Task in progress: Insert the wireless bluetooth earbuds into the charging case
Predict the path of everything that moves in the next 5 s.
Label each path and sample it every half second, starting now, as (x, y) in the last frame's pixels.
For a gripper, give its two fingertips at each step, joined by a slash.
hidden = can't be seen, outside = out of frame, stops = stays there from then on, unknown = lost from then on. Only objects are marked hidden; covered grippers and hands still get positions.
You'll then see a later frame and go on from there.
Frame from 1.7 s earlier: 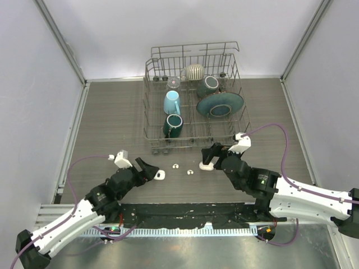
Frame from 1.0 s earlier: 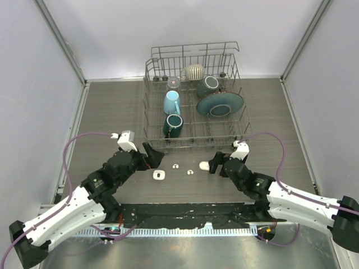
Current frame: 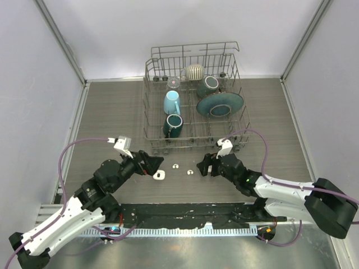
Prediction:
white oval charging case: (206, 166) (205, 166) (204, 166) (204, 166) (204, 167) (204, 167) hidden hidden (194, 153) stops
robot's left gripper: (148, 154)/(163, 157) (148, 154)/(163, 157) (149, 153)/(164, 157) (151, 153)/(166, 157) (152, 153)/(168, 157) (152, 153)/(168, 157) (152, 153)/(167, 157) (149, 151)/(165, 155) (151, 137)/(167, 140) (169, 152)/(183, 157) (182, 154)/(193, 158)
robot's right gripper: (198, 165)/(211, 161) (199, 168)/(210, 165) (200, 167)/(212, 164) (201, 171)/(211, 167) (200, 172)/(212, 167) (199, 172)/(209, 168) (197, 172)/(207, 168) (201, 172)/(208, 169) (191, 157)/(198, 152) (191, 162)/(196, 154) (190, 161)/(194, 152)

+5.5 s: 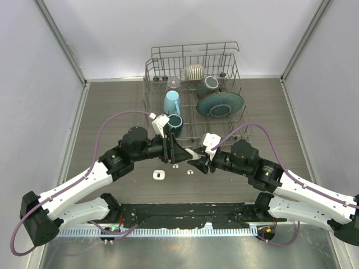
white oval charging case: (192, 154) (192, 153) (172, 144) (165, 138) stops
robot's left gripper: (186, 154)/(192, 155) (189, 152)/(191, 153) (167, 142)/(169, 145) (164, 137)/(167, 140) (163, 135)/(166, 138) (164, 135)/(166, 138) (164, 135)/(167, 138) (166, 137)/(168, 141) (164, 135)/(166, 139) (165, 136)/(167, 139) (164, 134)/(169, 142)
robot's right gripper: (189, 161)/(193, 151) (189, 159)/(194, 149) (186, 136)/(201, 132) (177, 129)/(184, 138) (168, 131)/(171, 144) (166, 133)/(166, 140) stops

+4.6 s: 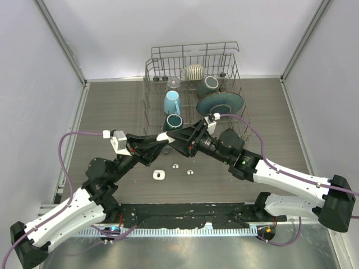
white oval charging case: (165, 137) (166, 137) (166, 138) (165, 139) (165, 139) (163, 146) (162, 151) (163, 156) stops
robot's left gripper: (165, 136)/(167, 139) (163, 135)/(169, 143) (167, 137)/(170, 142) (168, 137)/(171, 141) (168, 138)/(171, 142) (162, 146)/(165, 151) (164, 149)/(166, 155) (166, 154)/(168, 160) (165, 157)/(166, 163) (163, 155)/(165, 161) (166, 156)/(168, 162)
robot's right gripper: (167, 134)/(167, 141) (168, 134)/(168, 141) (168, 134)/(168, 140) (167, 135)/(167, 142) (168, 135)/(168, 143) (172, 133)/(178, 136) (166, 155)/(175, 149) (167, 153)/(177, 147) (170, 145)/(181, 140) (164, 156)/(172, 150) (163, 149)/(168, 147)

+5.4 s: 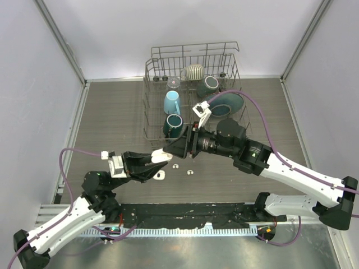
white oval charging case: (162, 156) (159, 153) (158, 152) (157, 152) (156, 152) (153, 152) stops
robot's left gripper: (165, 155)/(167, 161) (162, 152)/(164, 158) (162, 152)/(164, 158) (159, 151)/(162, 157) (159, 151)/(162, 157) (159, 150)/(162, 156) (153, 150)/(156, 155) stops
robot's right gripper: (164, 148)/(171, 145) (165, 153)/(172, 148) (160, 154)/(164, 154) (159, 153)/(161, 153) (159, 153)/(161, 154) (159, 153)/(162, 155) (177, 150)/(184, 148) (195, 172)/(201, 170) (192, 170)/(197, 169) stops

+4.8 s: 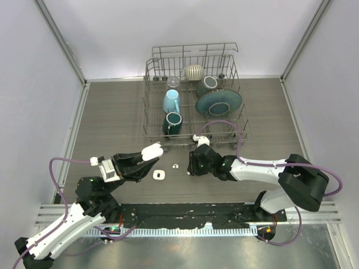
white oval charging case: (152, 152) (152, 152) (151, 152) (150, 152) (150, 152) (150, 152) (150, 152) (151, 152) (156, 152) (161, 157) (165, 161)
white earbud: (190, 172) (190, 172) (190, 172) (190, 172) (190, 172) (189, 172) (189, 171) (187, 172) (184, 156) (178, 163) (173, 166)
robot's left gripper: (155, 151)/(158, 157) (155, 151)/(158, 157) (154, 151)/(157, 157) (153, 151)/(156, 157) (153, 151)/(156, 157) (153, 151)/(156, 157) (154, 151)/(156, 157) (154, 151)/(157, 157) (158, 151)/(160, 157) (167, 157)/(168, 163) (169, 161)/(170, 168)
robot's right gripper: (189, 169)/(194, 168) (192, 170)/(198, 169) (189, 169)/(194, 169) (190, 170)/(195, 170) (191, 169)/(197, 168) (189, 169)/(194, 169) (189, 169)/(191, 169) (189, 171)/(189, 171) (186, 154)/(186, 154) (179, 153)/(179, 153) (175, 162)/(175, 161)

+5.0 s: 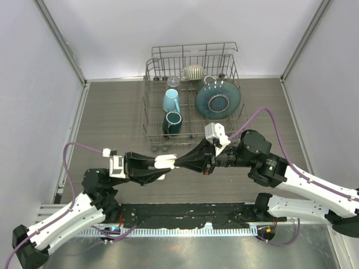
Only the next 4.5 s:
white oval charging case: (165, 161) (166, 163) (166, 163) (165, 162) (161, 160) (158, 156) (158, 145) (156, 145) (146, 152) (141, 155)
white earbud: (173, 166) (172, 166) (172, 165) (170, 164) (166, 161) (163, 156) (163, 145) (161, 145) (151, 151) (145, 154)
robot's left gripper: (169, 161)/(170, 168) (169, 163)/(170, 170) (170, 163)/(170, 171) (168, 162)/(169, 169) (165, 160)/(166, 167) (162, 155)/(163, 162) (158, 143)/(161, 150) (162, 139)/(165, 146) (148, 149)/(151, 156) (144, 153)/(147, 159)
robot's right gripper: (175, 162)/(175, 161) (173, 162)/(173, 162) (174, 161)/(174, 161) (173, 160)/(173, 160) (170, 164)/(171, 161) (177, 166)/(180, 155) (201, 150)/(208, 146) (197, 160)/(207, 158) (186, 165)/(196, 162) (178, 171)/(186, 168)

